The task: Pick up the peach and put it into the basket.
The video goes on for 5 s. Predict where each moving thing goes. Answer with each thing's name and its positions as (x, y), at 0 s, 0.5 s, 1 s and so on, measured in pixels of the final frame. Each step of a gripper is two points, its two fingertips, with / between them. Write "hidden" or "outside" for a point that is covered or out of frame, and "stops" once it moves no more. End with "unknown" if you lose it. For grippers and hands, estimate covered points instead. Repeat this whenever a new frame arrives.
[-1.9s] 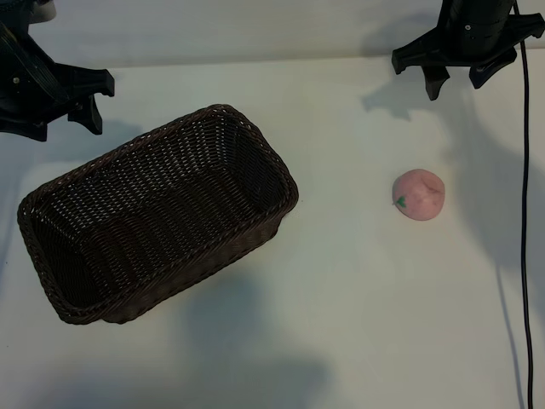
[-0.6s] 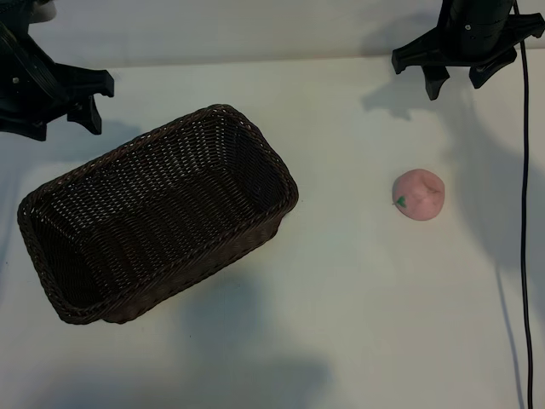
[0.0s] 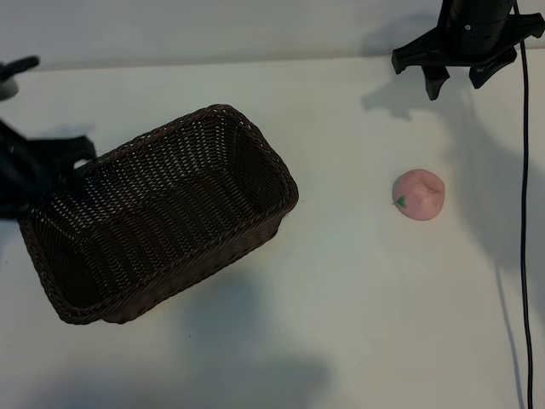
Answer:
dark brown wicker basket: (158, 214) (158, 214) (158, 214) (159, 215) (166, 216) (174, 218) (193, 227) (203, 192) (220, 154) (249, 144) (253, 153)
robot's left gripper: (31, 213)/(78, 197) (12, 272)/(57, 248) (46, 268)/(86, 243) (62, 283)/(101, 260) (69, 277)/(95, 262) (78, 269)/(103, 253) (95, 241)/(119, 226) (97, 168)/(121, 154) (122, 148)/(144, 133) (160, 157)/(177, 141) (164, 164)/(181, 148)

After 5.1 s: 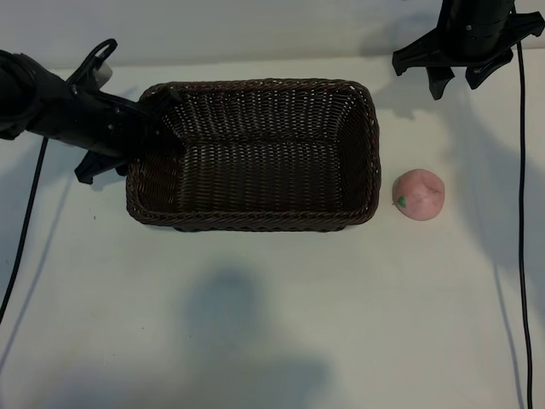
robot's left gripper: (164, 160)/(182, 145) (165, 153)/(188, 133) (150, 144)/(177, 126) (91, 127)/(129, 115) (61, 140)/(103, 131) (50, 147)/(94, 140) (40, 153)/(85, 147) (57, 133)/(100, 123) (67, 122)/(108, 111) (78, 108)/(117, 94) (78, 111)/(117, 97)
robot's right gripper: (435, 94)/(468, 85) (436, 94)/(468, 85) (436, 94)/(468, 85) (436, 94)/(468, 85) (425, 96)/(457, 89) (426, 82)/(459, 74) (423, 72)/(461, 64) (435, 117)/(473, 109) (438, 125)/(476, 117) (432, 141)/(468, 134) (425, 192)/(460, 186)

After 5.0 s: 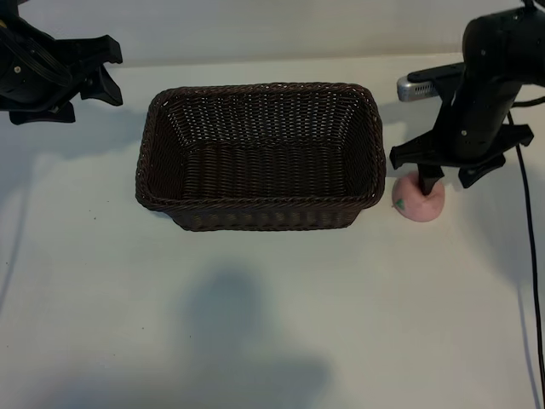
pink peach: (418, 196) (405, 196) (408, 195) (392, 178) (365, 150) (338, 123) (305, 134) (291, 153) (290, 172) (290, 179) (290, 179)
robot's right gripper: (426, 191)/(461, 184) (401, 192)/(433, 189) (416, 191)/(418, 191) (437, 152)/(439, 151) (441, 102)/(444, 101) (357, 105)/(360, 104) (293, 124)/(295, 123) (287, 153)/(294, 150) (272, 158)/(308, 144) (290, 126)/(328, 110) (341, 92)/(380, 82)

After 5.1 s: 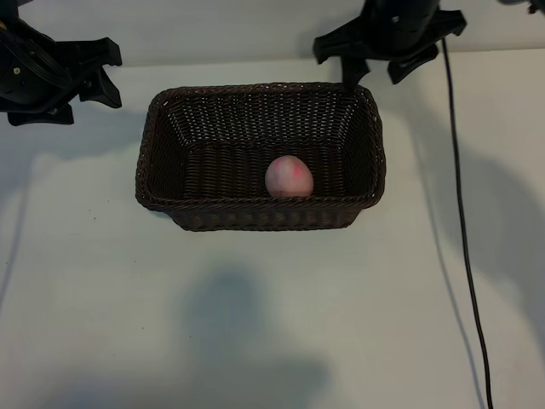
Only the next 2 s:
robot's right gripper: (348, 87)/(388, 79) (372, 64)/(412, 56) (390, 97)/(430, 87) (399, 98)/(439, 89) (399, 98)/(439, 89)

